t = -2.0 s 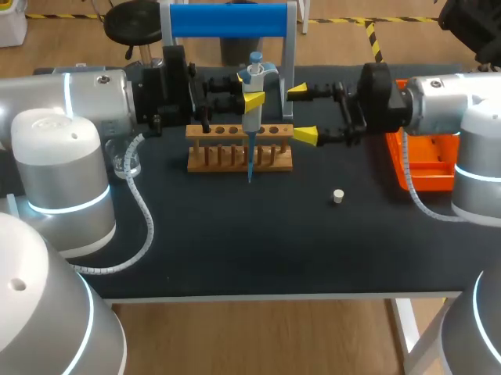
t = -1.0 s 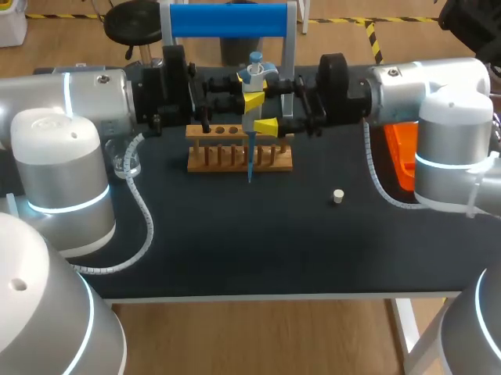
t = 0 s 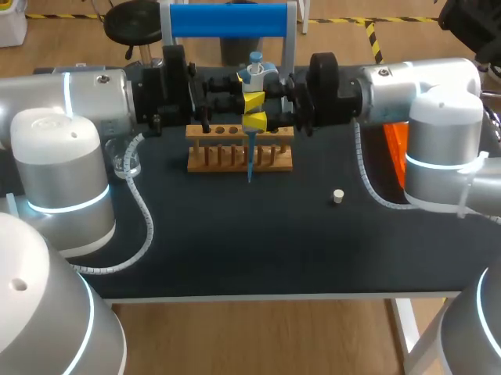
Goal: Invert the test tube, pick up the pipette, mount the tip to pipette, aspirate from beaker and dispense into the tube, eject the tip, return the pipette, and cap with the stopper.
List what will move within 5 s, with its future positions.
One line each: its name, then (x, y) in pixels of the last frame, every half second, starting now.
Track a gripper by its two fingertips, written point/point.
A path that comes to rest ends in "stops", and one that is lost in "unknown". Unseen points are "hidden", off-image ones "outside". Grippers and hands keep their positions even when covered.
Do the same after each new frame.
white and blue pipette: (254, 103) (254, 103) (254, 103) (259, 101) (269, 99) (286, 96) (302, 93) (307, 93) (311, 93) (319, 90) (362, 75)
clear pipette tip: (250, 173) (250, 173) (249, 173) (255, 171) (263, 169) (278, 164) (291, 159) (294, 159) (297, 159) (304, 156) (342, 142)
robot's left gripper: (261, 84)/(264, 93) (261, 84)/(264, 93) (261, 83)/(264, 93) (258, 75)/(267, 102) (257, 72)/(269, 106) stops
robot's right gripper: (240, 118)/(235, 99) (238, 116)/(235, 100) (237, 113)/(235, 104) (241, 111)/(239, 102) (255, 111)/(251, 102) (272, 108)/(268, 99) (288, 104)/(284, 95) (296, 104)/(292, 95) (297, 104)/(293, 94) (297, 103)/(294, 93) (335, 90)/(331, 81)

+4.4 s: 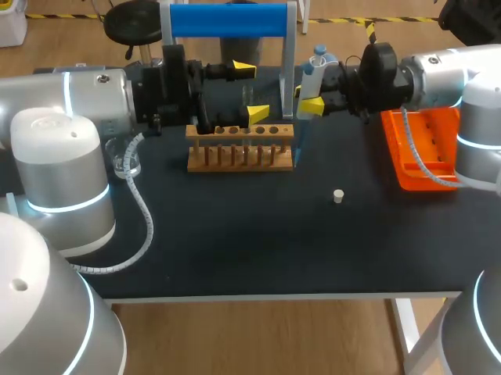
white and blue pipette: (311, 93) (354, 78) (397, 63) (437, 52) (468, 55) (473, 60) (479, 64) (483, 65) stops
clear pipette tip: (297, 159) (334, 145) (372, 131) (407, 121) (432, 122) (438, 126) (443, 130) (448, 131) stops
robot's left gripper: (257, 72)/(269, 106) (257, 72)/(269, 106) (257, 72)/(269, 106) (257, 72)/(269, 106) (257, 72)/(269, 106) (257, 72)/(269, 106) (257, 72)/(269, 106) (257, 72)/(269, 106) (257, 72)/(269, 106) (257, 72)/(269, 106) (275, 62)/(289, 95)
robot's right gripper: (297, 104)/(293, 94) (325, 95)/(320, 86) (376, 70)/(371, 61) (424, 62)/(420, 53) (455, 64)/(450, 55) (471, 66)/(466, 58) (471, 71)/(465, 63) stops

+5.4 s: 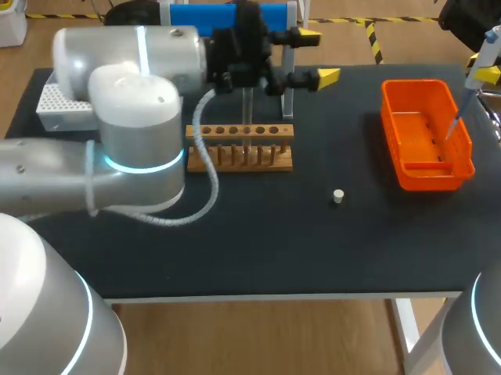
robot's left gripper: (322, 39)/(337, 70) (392, 18)/(407, 48) (437, 19)/(445, 35) (444, 27)/(444, 28) (468, 27)/(468, 27) (487, 27)/(487, 27) (494, 27)/(494, 27) (493, 25)/(493, 25) (498, 24)/(498, 24) (499, 26)/(499, 26) (499, 30)/(499, 30)

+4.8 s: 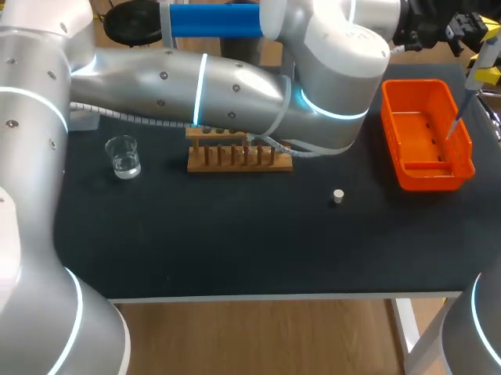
robot's left gripper: (499, 28)/(499, 28) (498, 33)/(498, 33) (497, 35)/(497, 35) outside (467, 5)/(481, 32) (418, 32)/(434, 64) (369, 57)/(384, 88) (330, 65)/(345, 97) (300, 70)/(313, 101) (289, 73)/(303, 104) (286, 77)/(300, 109)

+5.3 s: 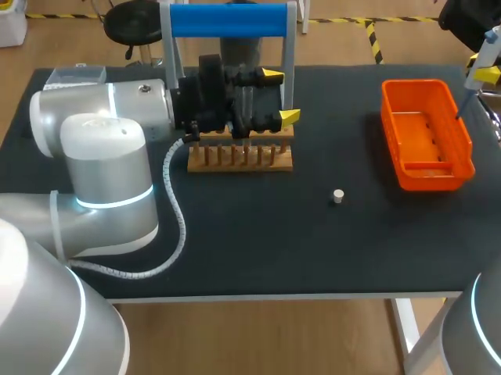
white and blue pipette: (484, 64) (484, 64) (483, 64) (451, 77) (409, 85) (369, 93) (333, 99) (308, 104) (293, 106) (288, 105) (285, 105)
robot's left gripper: (285, 78)/(299, 110) (285, 79)/(299, 111) (285, 79)/(299, 111) (285, 79)/(299, 111) (285, 79)/(299, 111) (285, 79)/(299, 111) (285, 79)/(299, 111) (285, 79)/(299, 111) (285, 79)/(299, 111) (285, 80)/(298, 109) (289, 89)/(294, 100)
robot's right gripper: (472, 72)/(467, 64) (472, 72)/(467, 64) (471, 72)/(466, 64) (437, 87)/(432, 79) (395, 101)/(390, 92) (351, 105)/(348, 95) (318, 111)/(315, 102) (293, 116)/(290, 107) (277, 119)/(274, 110) (271, 117)/(268, 108) (269, 117)/(267, 107)

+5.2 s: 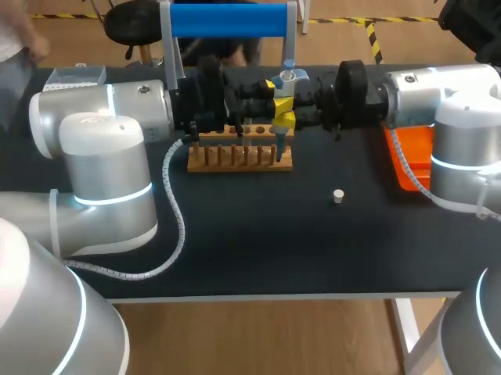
robot's right gripper: (269, 117)/(267, 108) (271, 123)/(266, 104) (304, 124)/(296, 92) (322, 97)/(322, 67) (298, 82)/(303, 57) (283, 70)/(291, 45) (273, 63)/(282, 40) (268, 58)/(278, 35) (265, 56)/(275, 32) stops

